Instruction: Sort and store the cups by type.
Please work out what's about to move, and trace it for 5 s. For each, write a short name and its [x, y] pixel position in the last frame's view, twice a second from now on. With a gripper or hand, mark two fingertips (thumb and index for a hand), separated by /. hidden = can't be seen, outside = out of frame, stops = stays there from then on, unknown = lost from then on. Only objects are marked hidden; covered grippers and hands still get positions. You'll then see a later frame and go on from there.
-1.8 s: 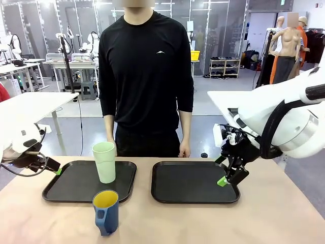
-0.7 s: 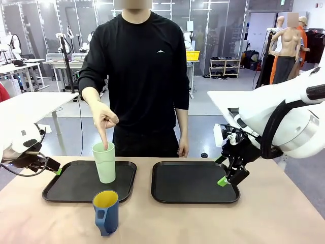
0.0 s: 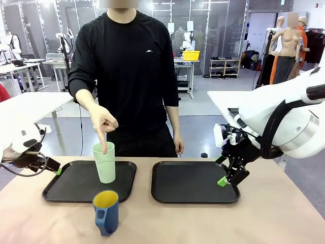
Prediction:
hand on the left: [110, 126]/[105, 153] [110, 128]/[104, 155] [110, 130]/[103, 157] [111, 131]/[103, 157] [111, 132]/[104, 158] [112, 132]/[105, 159] [112, 133]/[105, 160] [113, 134]/[106, 161] [114, 135]/[107, 162] [115, 136]/[108, 163] [116, 138]/[110, 165]
hand on the right: [177, 151]/[179, 154] [178, 154]/[181, 156] [180, 156]/[183, 158] [181, 156]/[185, 158] [182, 157]/[186, 159] stops
robot's left gripper: [59, 172]/[39, 169] [59, 172]/[39, 169] [51, 178]/[32, 171] [36, 186]/[27, 169] [29, 193]/[30, 172] [27, 193]/[30, 172] [30, 202]/[38, 179] [28, 213]/[41, 190] [43, 213]/[53, 190] [58, 220]/[69, 196] [55, 237]/[71, 211]

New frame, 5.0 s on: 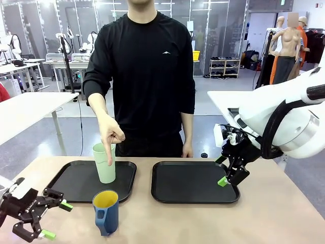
robot's left gripper: [55, 237]/[71, 211] [58, 225]/[74, 199] [58, 216]/[73, 191] [60, 218]/[76, 194] [74, 212]/[87, 192] [79, 211]/[92, 191] [83, 210]/[96, 191] [85, 211]/[98, 192] [87, 210]/[100, 191] [92, 211]/[105, 193] [93, 217]/[107, 199]

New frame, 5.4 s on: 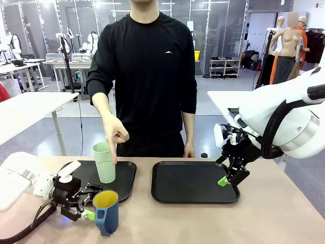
blue mug with yellow interior: [106, 212] [107, 212] [107, 212] [107, 212] [119, 205] [132, 198] [141, 191] [149, 184] [159, 178] [175, 171] [184, 167]
hand on the left: [121, 138]/[115, 164] [120, 138]/[114, 164] [120, 139]/[114, 165] [120, 139]/[114, 165] [118, 146]/[114, 162] [117, 153]/[113, 159] stops
robot's left gripper: [96, 217]/[110, 199] [102, 221]/[117, 202] [106, 223]/[121, 205] [112, 221]/[121, 210] [111, 222]/[123, 207] [132, 211]/[142, 195] [157, 189]/[161, 176] [157, 190]/[161, 176] [167, 181]/[168, 170] [185, 171]/[182, 162] [193, 161]/[188, 151]

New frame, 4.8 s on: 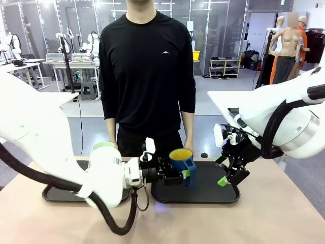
blue mug with yellow interior: [183, 167] [184, 166] [183, 166] [182, 167] [183, 169] [184, 170] [182, 169] [178, 168] [176, 169] stops
robot's left gripper: [193, 169]/[187, 159] [194, 161]/[187, 151] [190, 165]/[183, 156] [190, 169]/[182, 160] [191, 171]/[183, 162] [191, 173]/[182, 162] [188, 173]/[179, 163] [182, 171]/[172, 162] [177, 173]/[167, 164] [173, 178]/[163, 168] [165, 182]/[156, 171]

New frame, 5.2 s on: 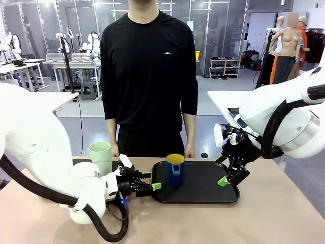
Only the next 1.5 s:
robot's left gripper: [160, 184]/[151, 173] [157, 192]/[150, 178] [136, 204]/[131, 188] [130, 198]/[126, 182]

